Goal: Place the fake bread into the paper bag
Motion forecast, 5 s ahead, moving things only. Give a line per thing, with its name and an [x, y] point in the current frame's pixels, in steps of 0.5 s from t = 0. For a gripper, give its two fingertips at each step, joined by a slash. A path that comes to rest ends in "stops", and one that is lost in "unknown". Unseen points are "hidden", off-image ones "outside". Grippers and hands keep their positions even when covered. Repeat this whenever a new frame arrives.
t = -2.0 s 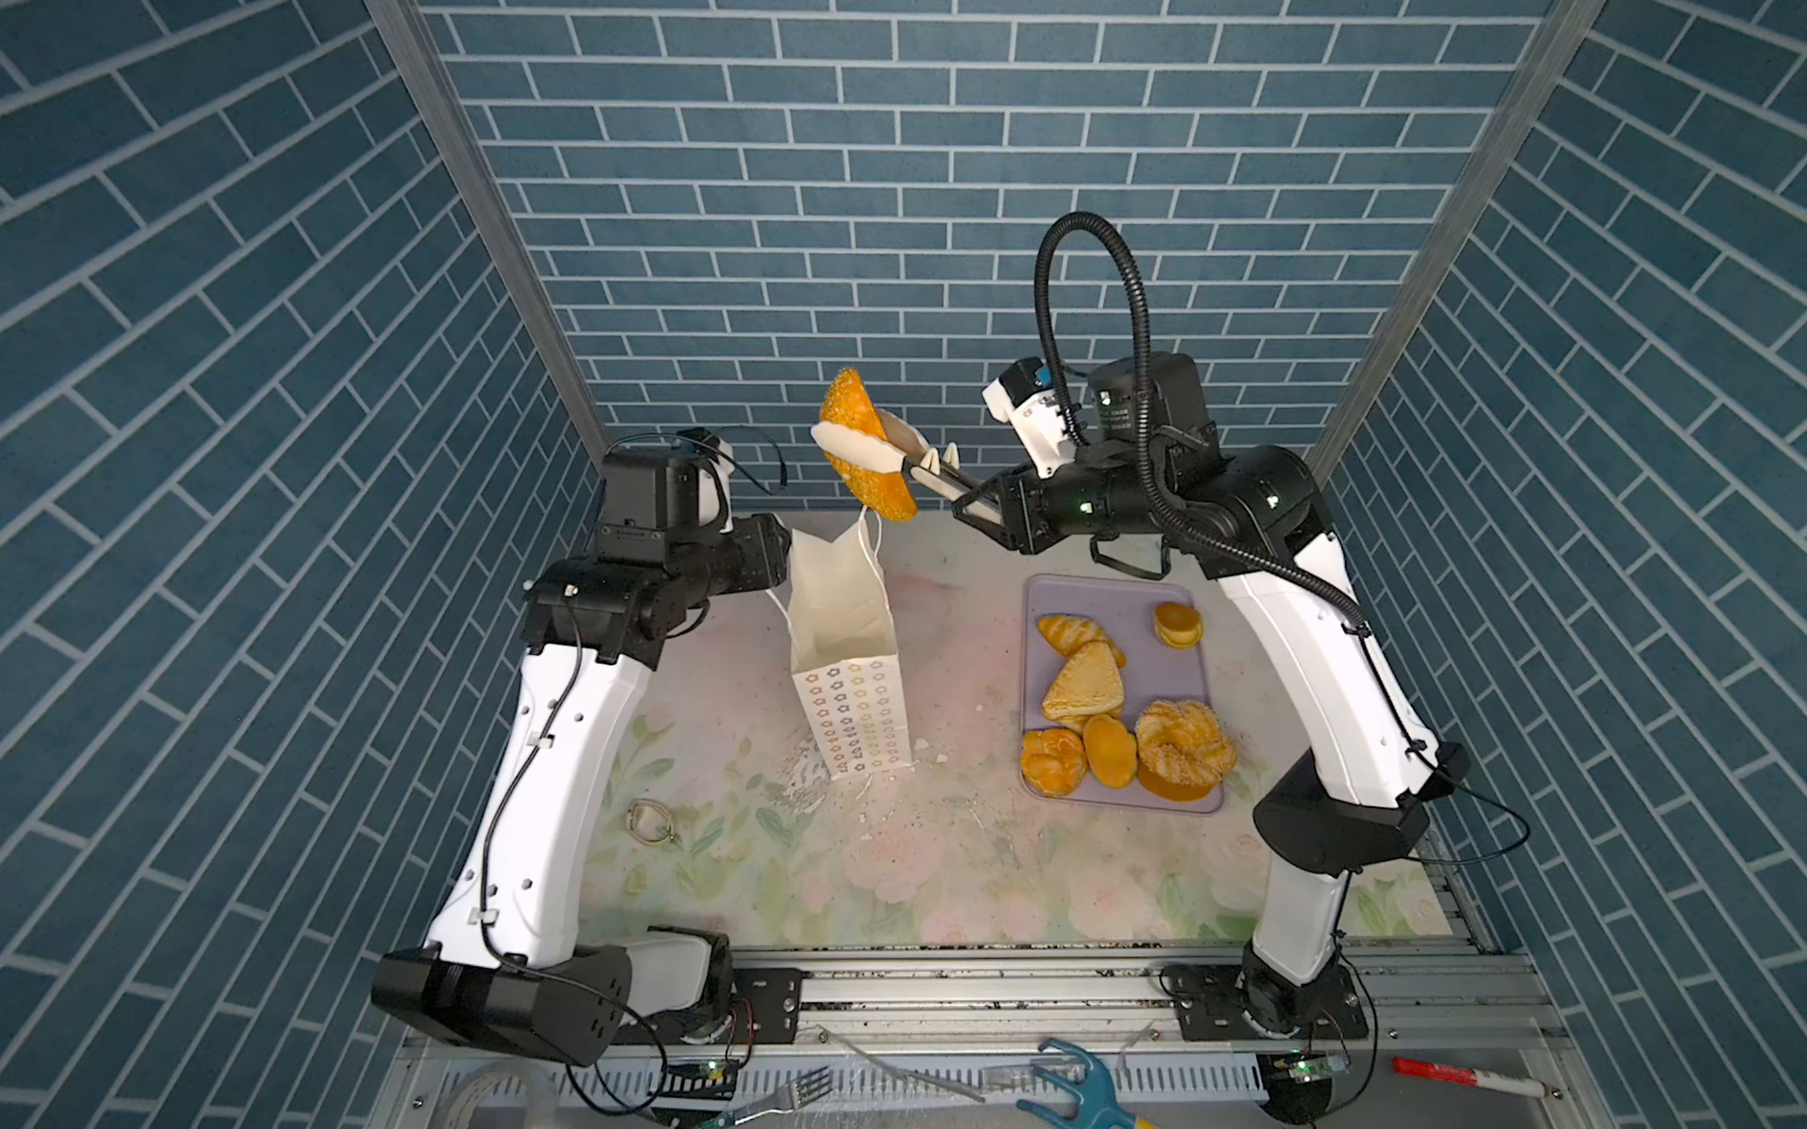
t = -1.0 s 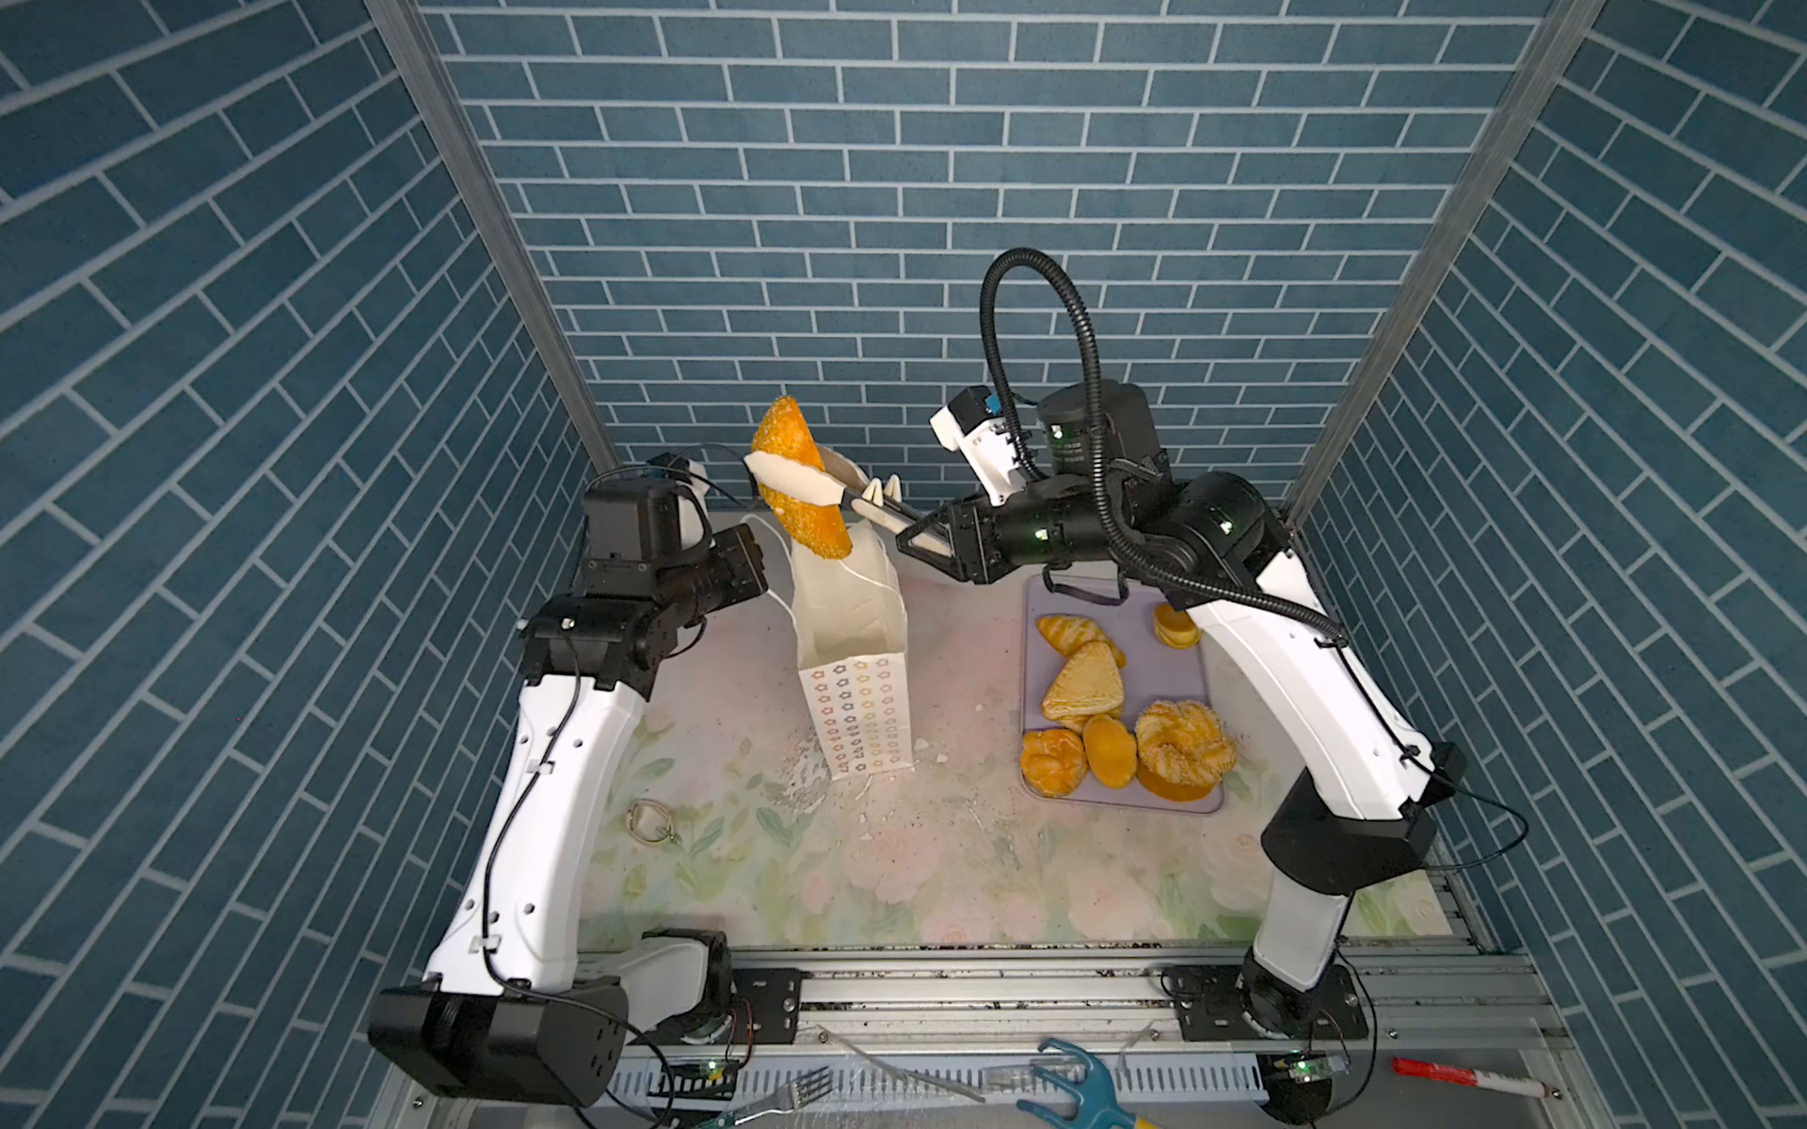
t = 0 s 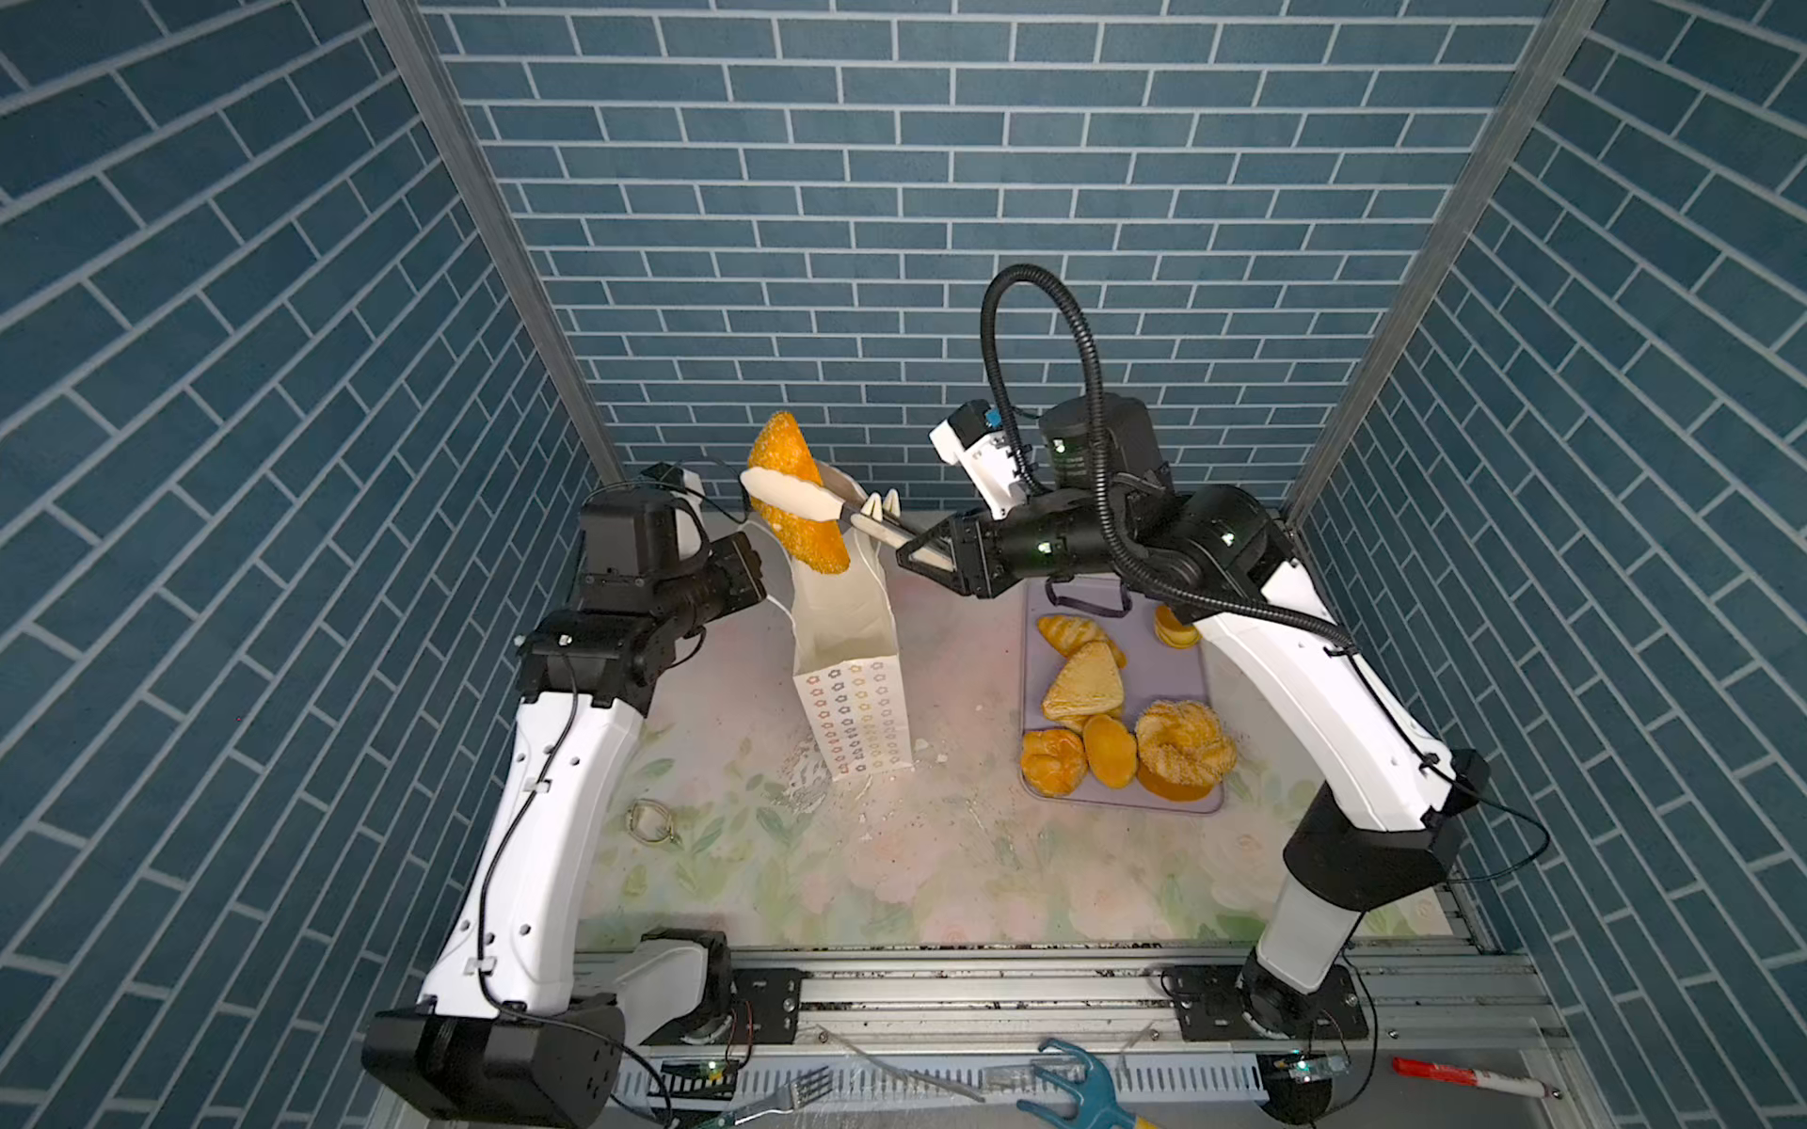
orange wedge-shaped bread: [799, 491] [847, 570] [844, 609] [840, 648] [839, 663] stops
robot's right gripper: [900, 556]/[918, 548] [926, 617]/[946, 610] [941, 611]/[971, 600] [934, 570]/[965, 555] [980, 524]/[1010, 511] [1084, 515]/[1116, 509] [1166, 572]/[1199, 573] [1181, 637]/[1214, 642] [1194, 646]/[1228, 649] [1189, 639]/[1212, 639] [1191, 635]/[1211, 635]

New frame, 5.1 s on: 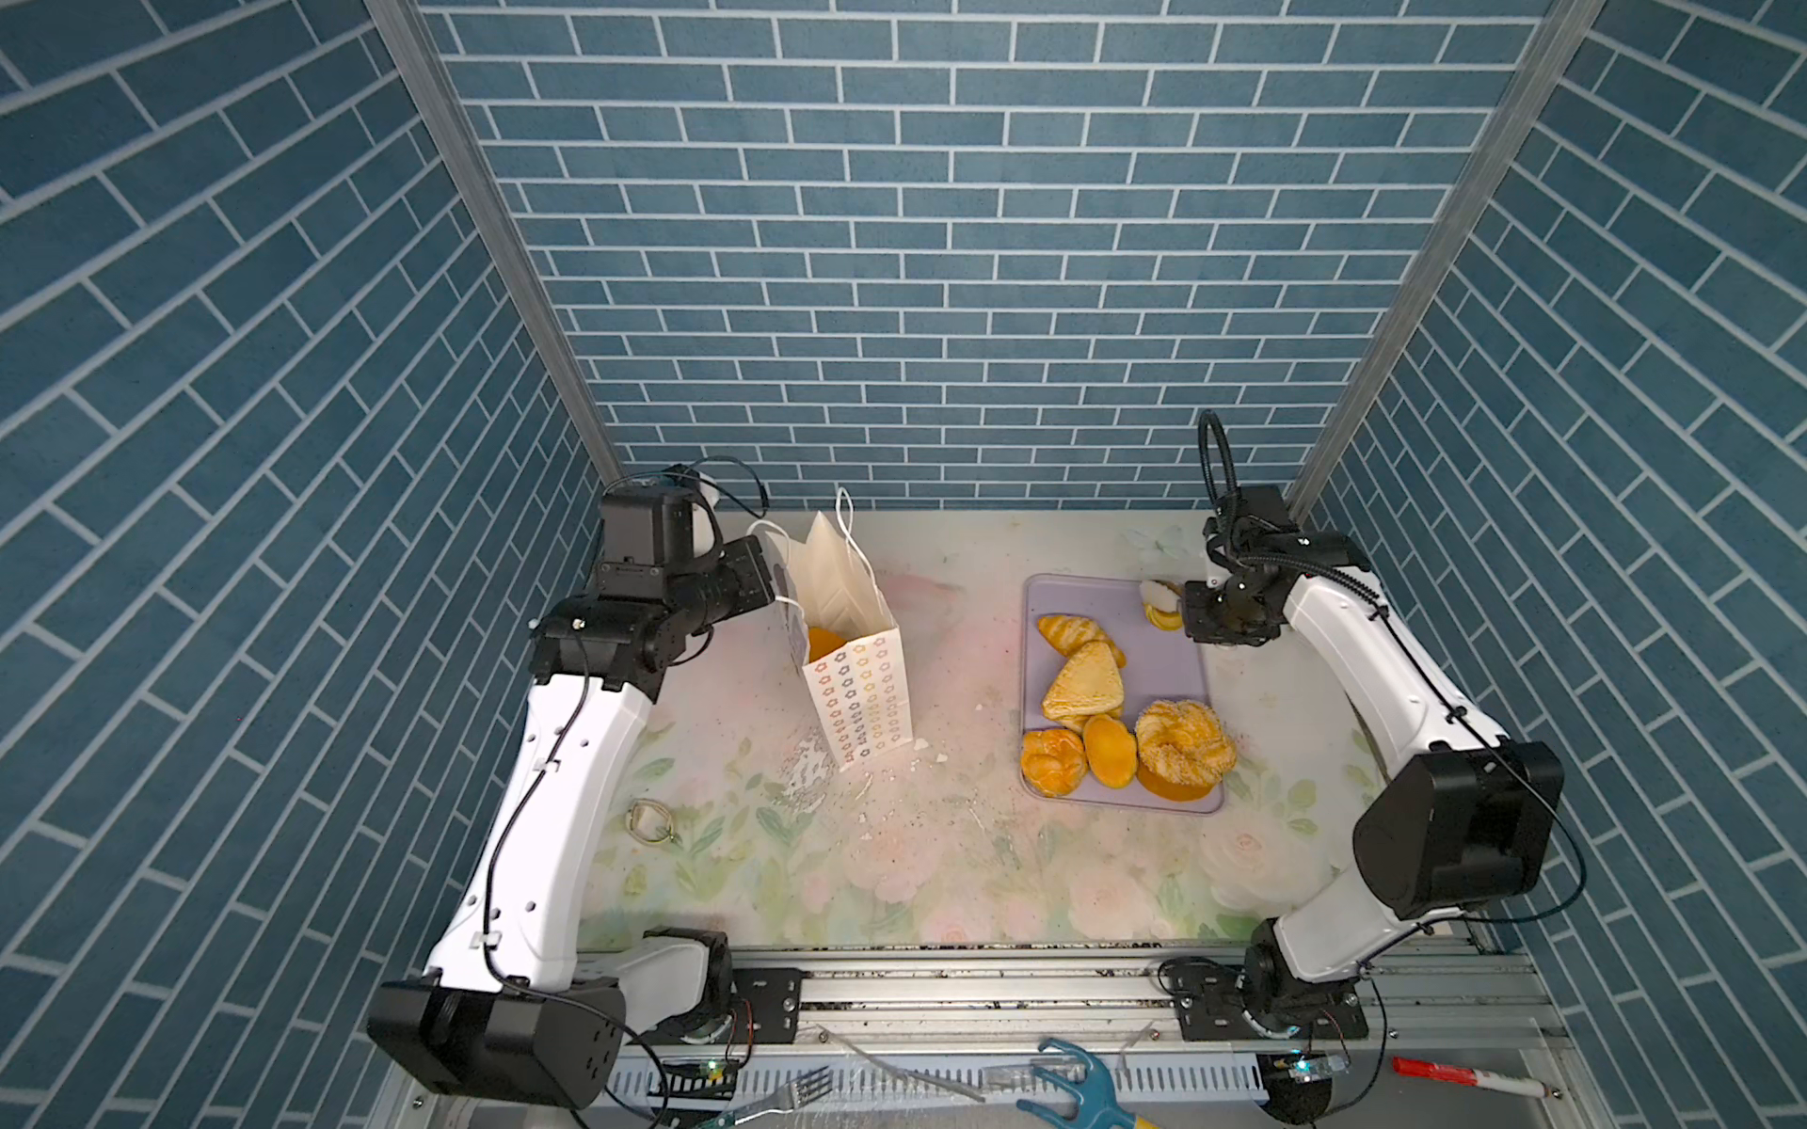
small round fluted cake: [1166, 610] [1159, 572] [1103, 483] [970, 438] [898, 497] [844, 579] hidden hidden hidden hidden hidden
robot's right gripper: [1191, 630]/[1211, 630] [1196, 616]/[1215, 617] [1167, 549]/[1185, 549] [1059, 498]/[1075, 494] [963, 575]/[976, 563] [941, 615]/[955, 603] [935, 639]/[958, 616] [960, 601]/[981, 580] [1088, 541]/[1117, 528] [1138, 572]/[1170, 568] [1137, 647]/[1168, 646]

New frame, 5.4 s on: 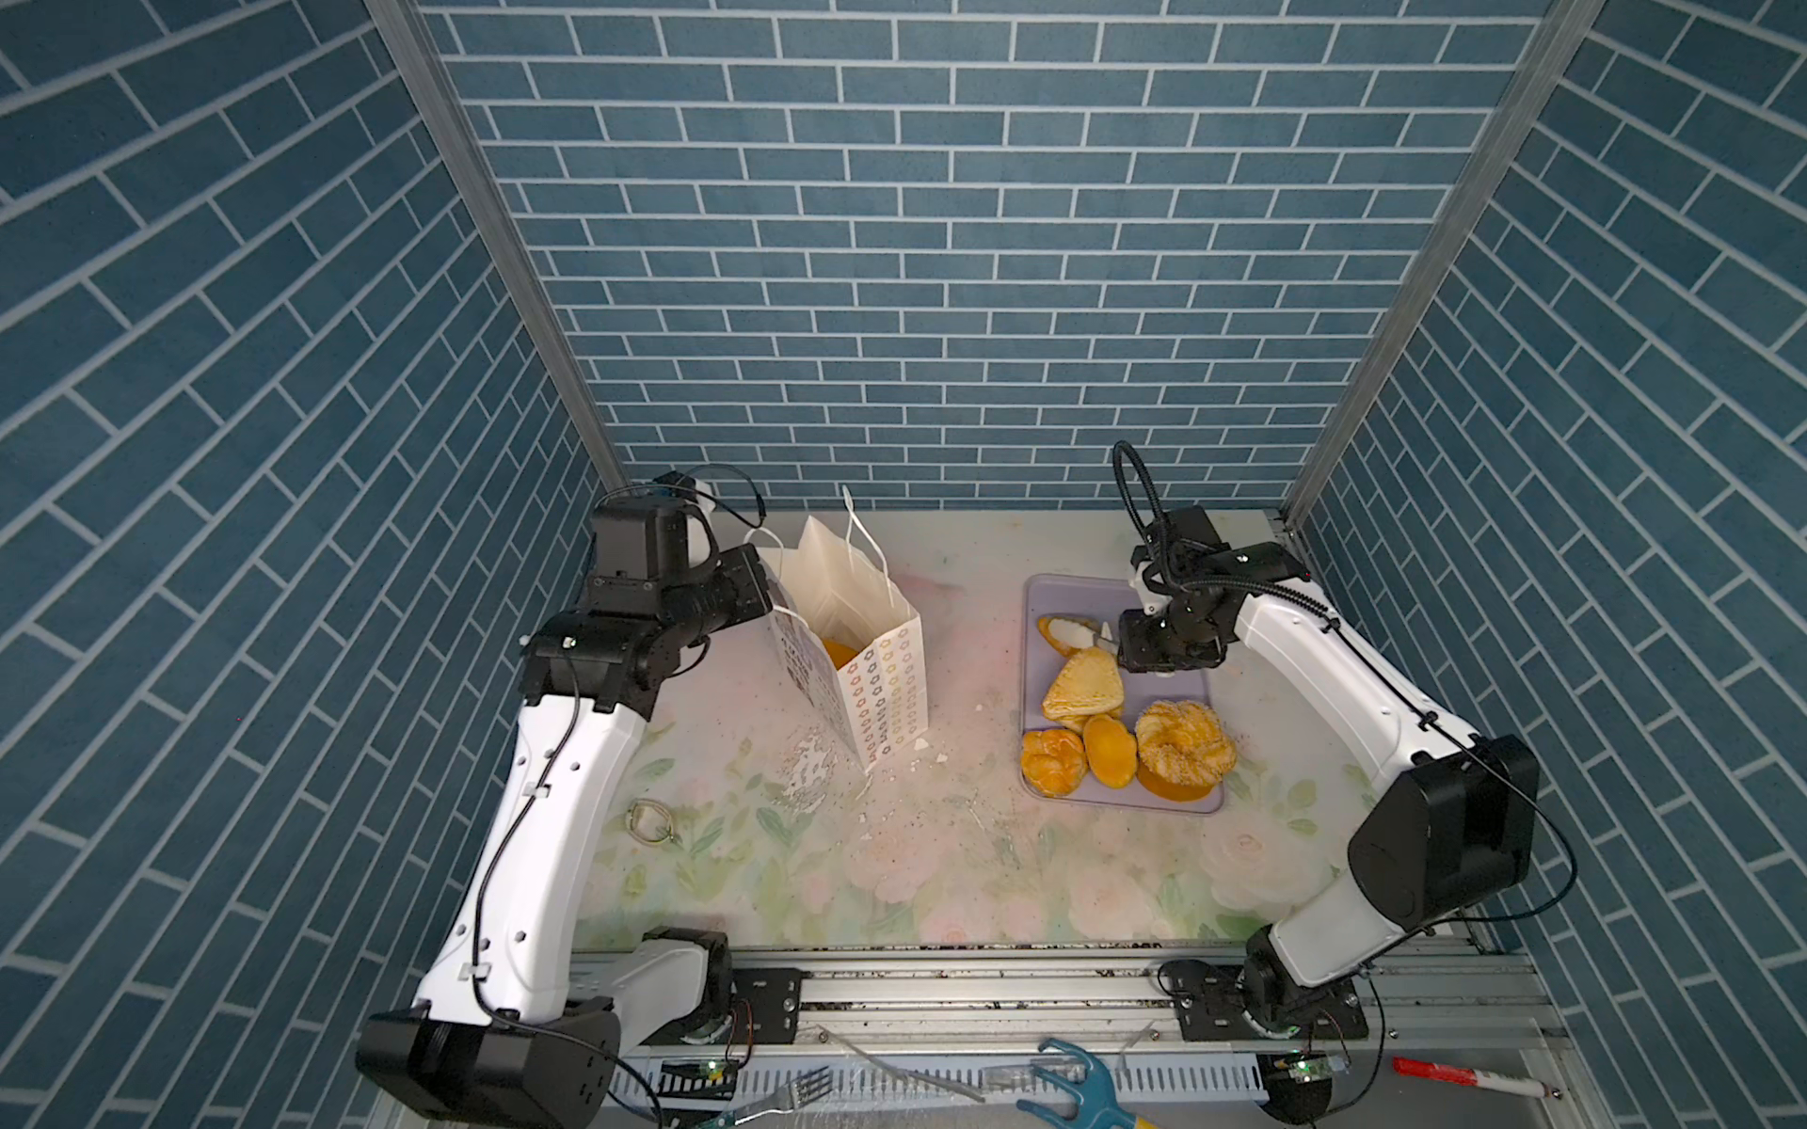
pale triangular bread: [1084, 683] [1083, 686] [1081, 688] [1079, 689] [1076, 686] [1104, 666] [1115, 644] [1117, 629] [1108, 588] [1055, 514] [971, 457]
robot's right gripper: [1122, 662]/[1154, 660] [1121, 664]/[1154, 662] [1127, 682]/[1163, 683] [1119, 692]/[1147, 694] [1124, 691]/[1146, 693] [1153, 677]/[1174, 677] [1171, 660]/[1190, 660] [1180, 652]/[1199, 650] [1178, 629]/[1196, 628] [1141, 555]/[1159, 553] [1062, 499]/[1078, 493]

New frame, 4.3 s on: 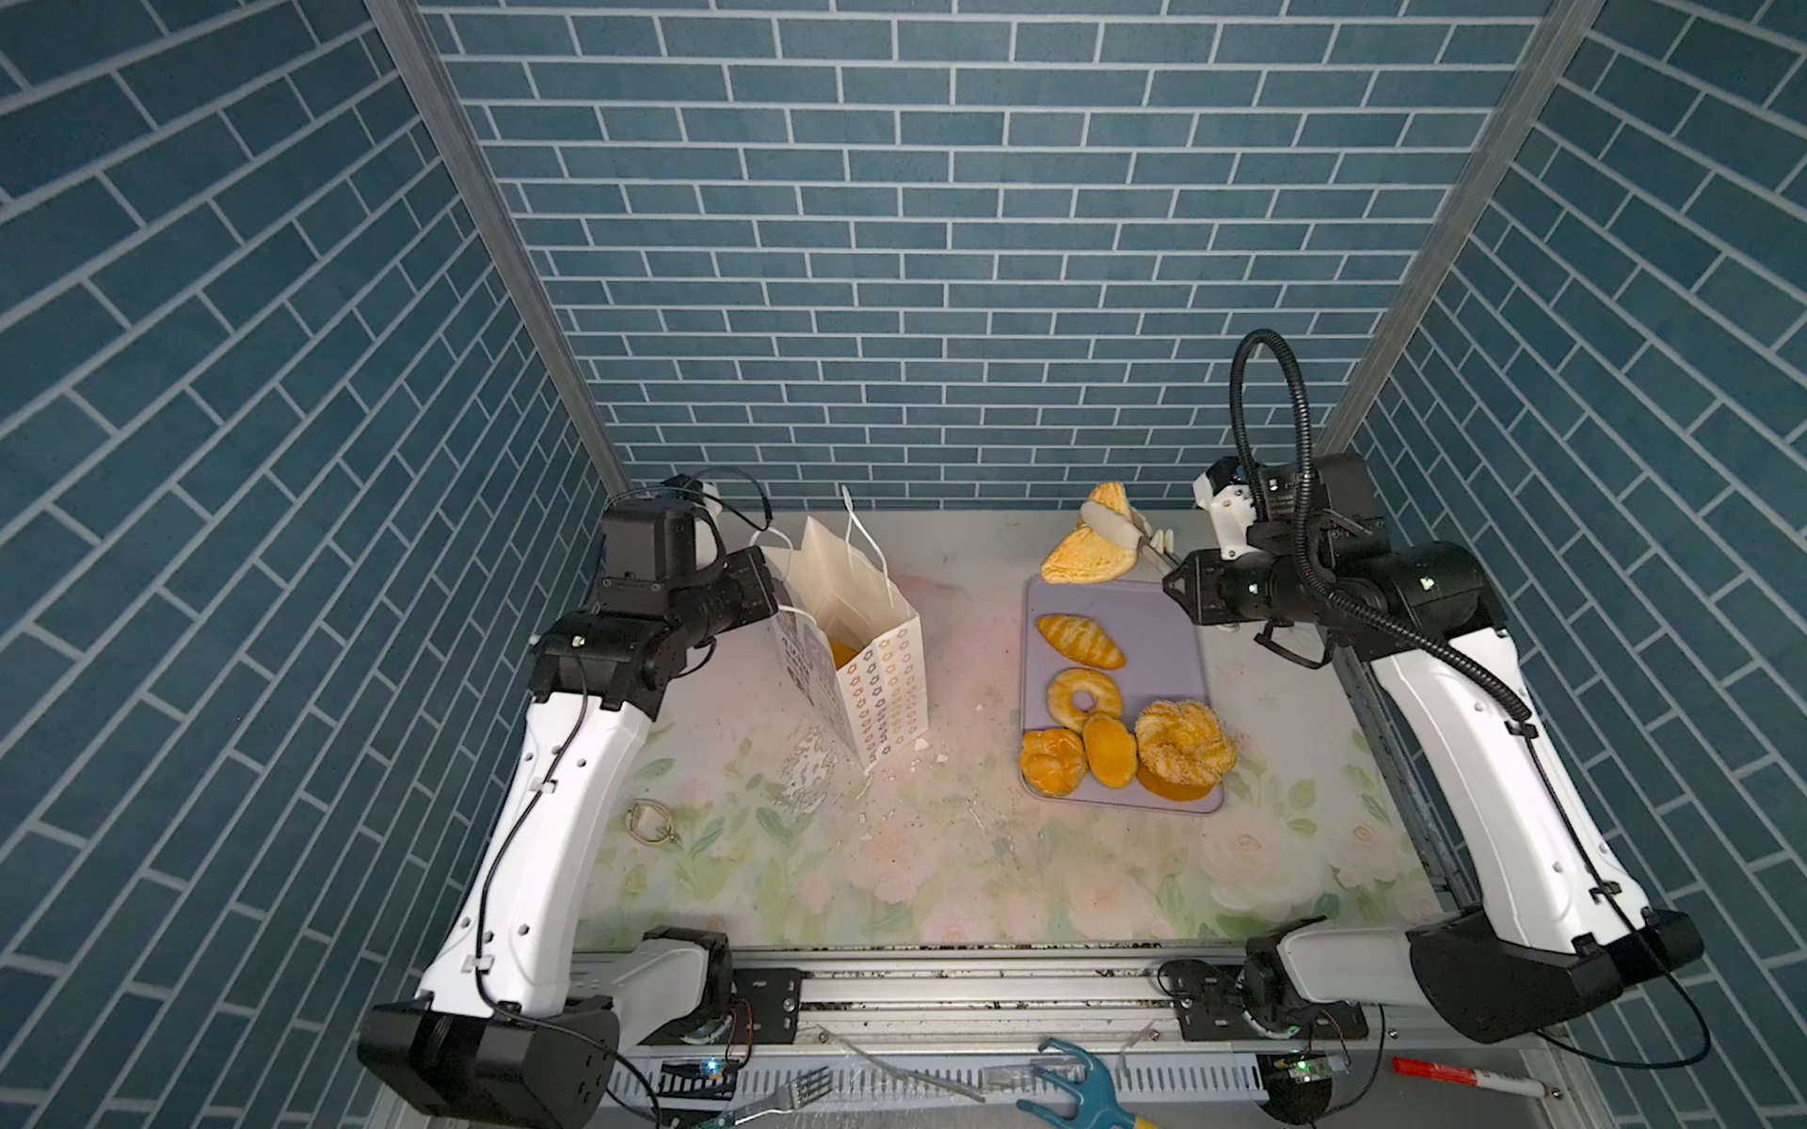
pale triangular bread: [1093, 539] [999, 477] [929, 426] [860, 463] [838, 523] [843, 583] [843, 636] [841, 666] stops
robot's left gripper: [768, 574]/[768, 574] [741, 579]/[778, 567] [731, 576]/[775, 562] [752, 574]/[763, 571] [761, 574]/[761, 573] stops
robot's right gripper: [1167, 585]/[1185, 584] [1088, 523]/[1105, 518] [1027, 475]/[1042, 466] [971, 505]/[985, 492] [936, 556]/[948, 540] [928, 596]/[943, 568] [932, 581]/[952, 547] [1016, 527]/[1043, 503] [1129, 592]/[1161, 577] [1141, 621]/[1175, 612] [1127, 631]/[1161, 623]

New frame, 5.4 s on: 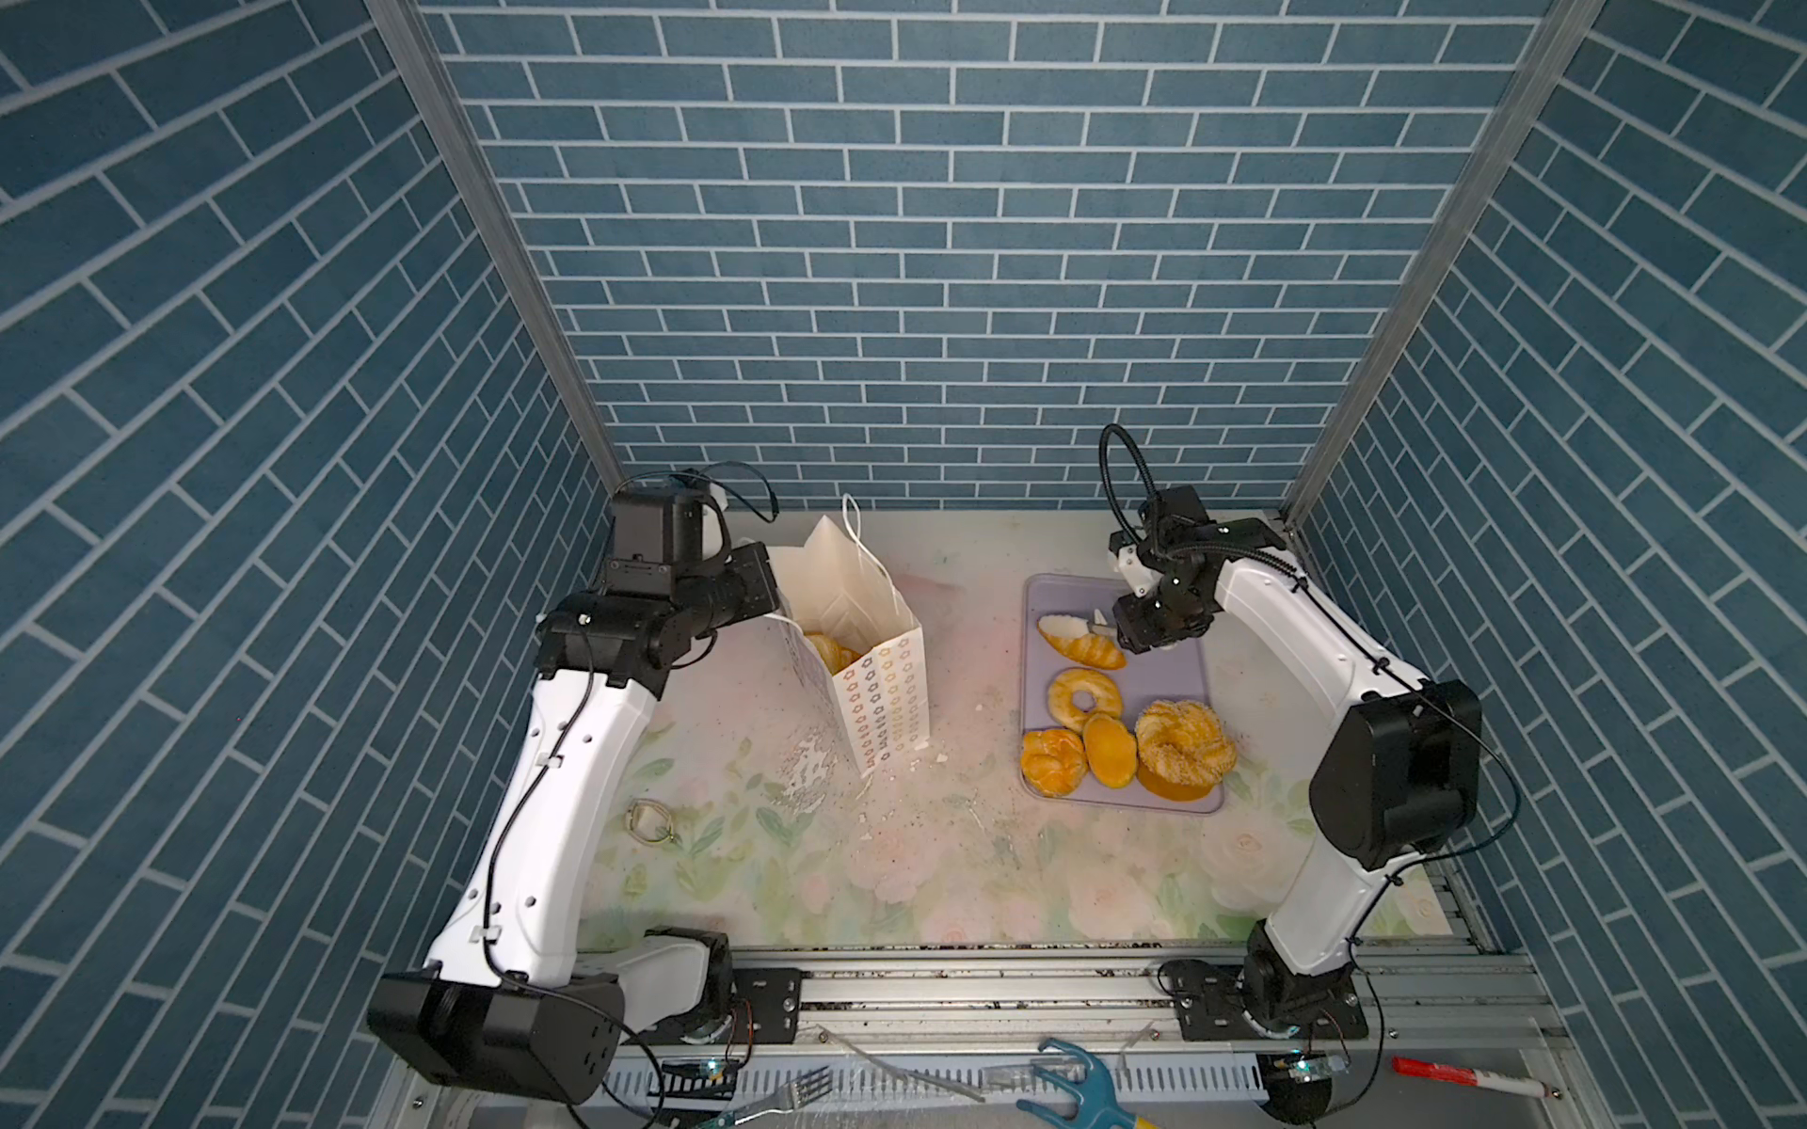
striped croissant: [1081, 641] [1085, 640] [1094, 636] [1101, 632] [1101, 631] [1103, 629] [1106, 632] [1118, 603] [1119, 535] [1016, 482] [901, 493]
robot's right gripper: [1122, 643]/[1152, 632] [1120, 650]/[1146, 640] [1138, 649]/[1162, 642] [1131, 652]/[1159, 645] [1131, 652]/[1159, 645] [1140, 667]/[1166, 660] [1145, 658]/[1165, 653] [1158, 635]/[1178, 631] [1171, 590]/[1192, 588] [1104, 519]/[1126, 512] [971, 548]/[989, 534]

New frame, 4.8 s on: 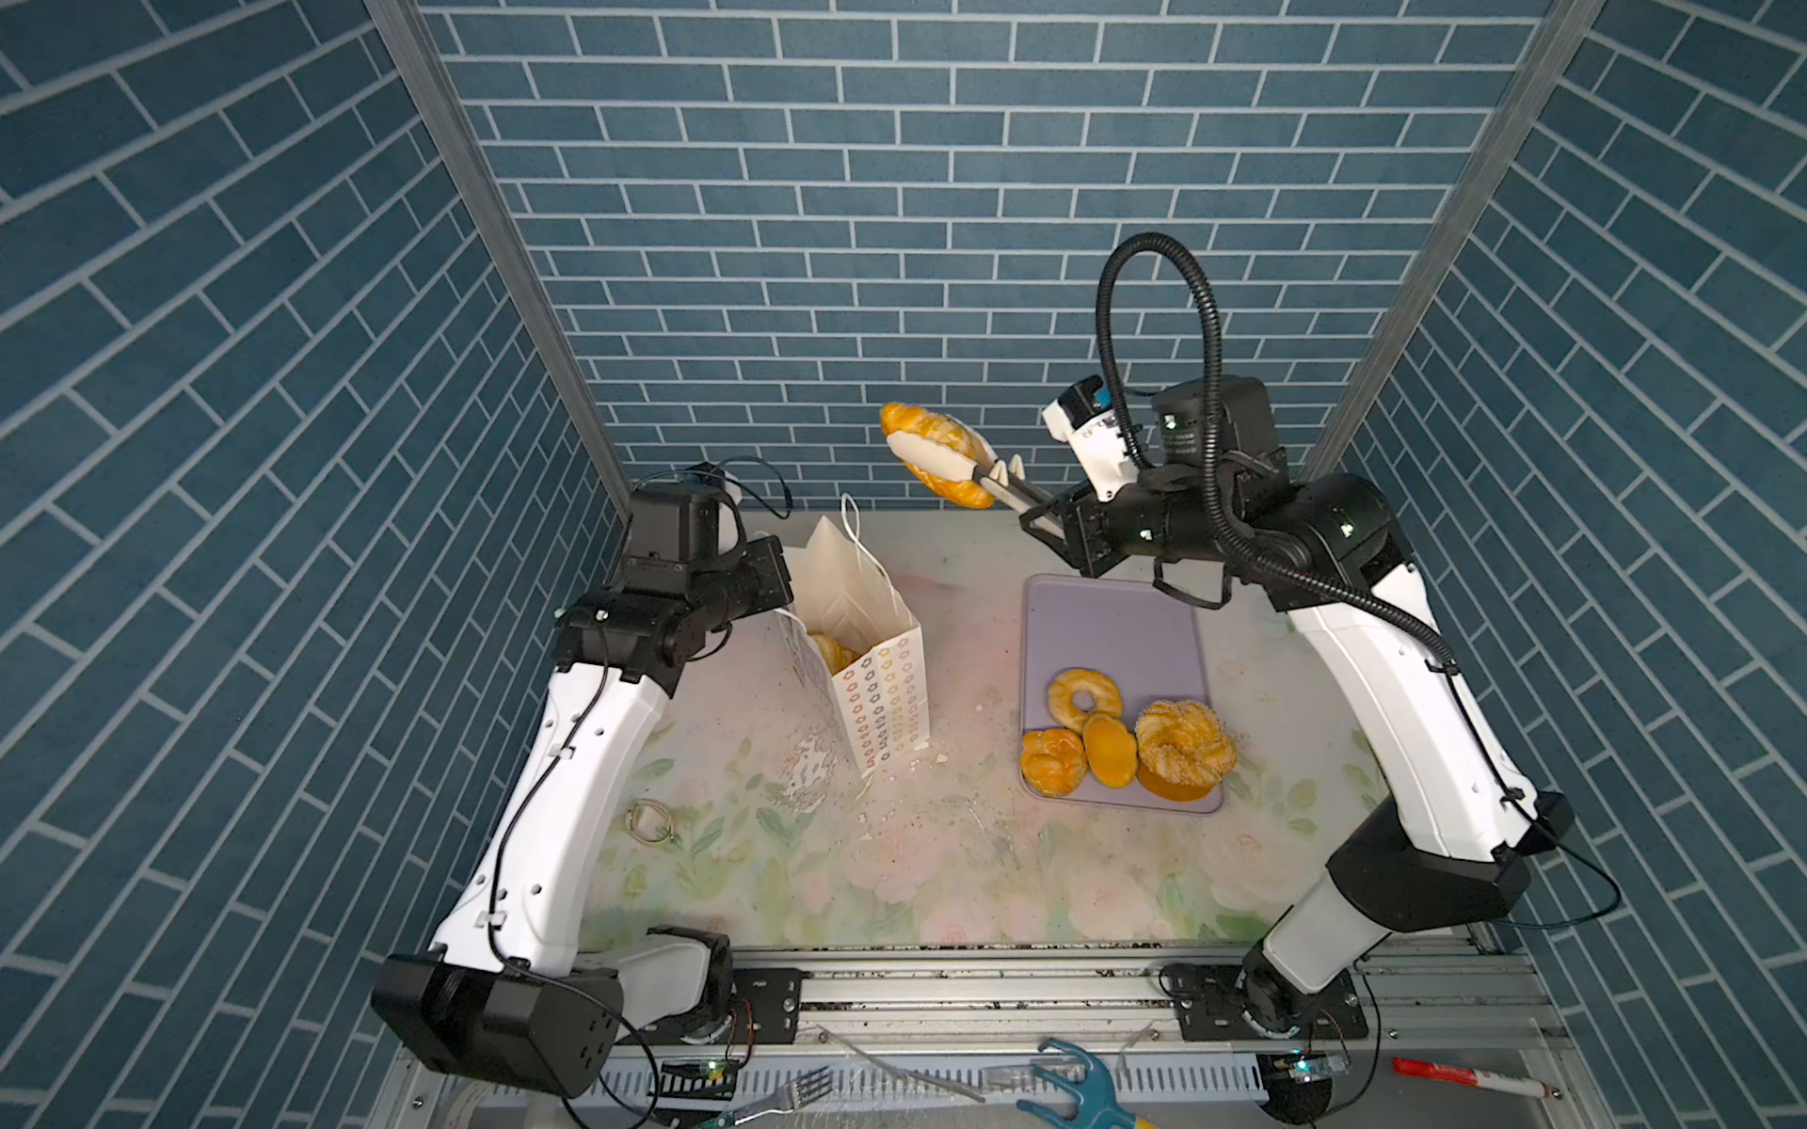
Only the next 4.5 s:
striped croissant: [940, 454] [841, 550] [847, 581] [844, 650] stops
robot's right gripper: [1026, 521]/[1045, 510] [941, 596]/[957, 580] [936, 610]/[955, 595] [931, 619]/[958, 595] [1007, 554]/[1037, 532] [1128, 552]/[1164, 539] [1163, 614]/[1199, 609] [1144, 663]/[1177, 658] [1130, 686]/[1161, 682] [1128, 692]/[1152, 688]

